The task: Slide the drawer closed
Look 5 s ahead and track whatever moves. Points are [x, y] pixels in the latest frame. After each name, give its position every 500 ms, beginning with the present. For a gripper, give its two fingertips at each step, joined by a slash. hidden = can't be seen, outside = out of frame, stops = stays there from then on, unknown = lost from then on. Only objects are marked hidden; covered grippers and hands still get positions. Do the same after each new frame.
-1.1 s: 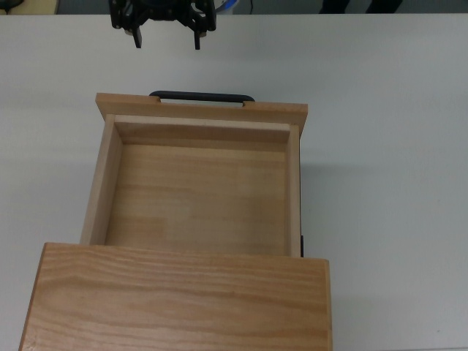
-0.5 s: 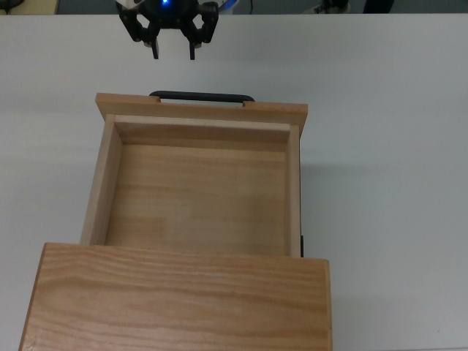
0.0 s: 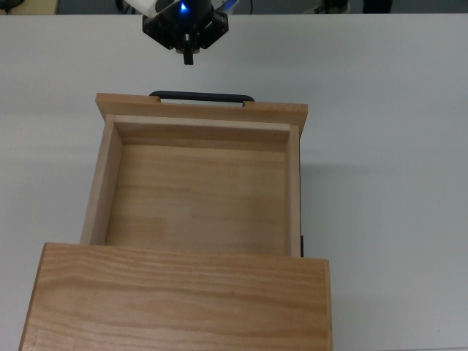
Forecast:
wooden drawer with black handle: [198, 186] [198, 186] [197, 204] [193, 239] [189, 279] [185, 320] [183, 340] stops
gripper: [185, 65]/[189, 65] [194, 93]/[195, 93] [198, 132]/[199, 132] [196, 166]/[196, 166] [186, 202]/[187, 202] [175, 243]/[175, 243] [171, 267]/[171, 267] [169, 251]/[169, 251] [168, 151]/[168, 152] [167, 86]/[168, 86] [156, 48]/[180, 51]

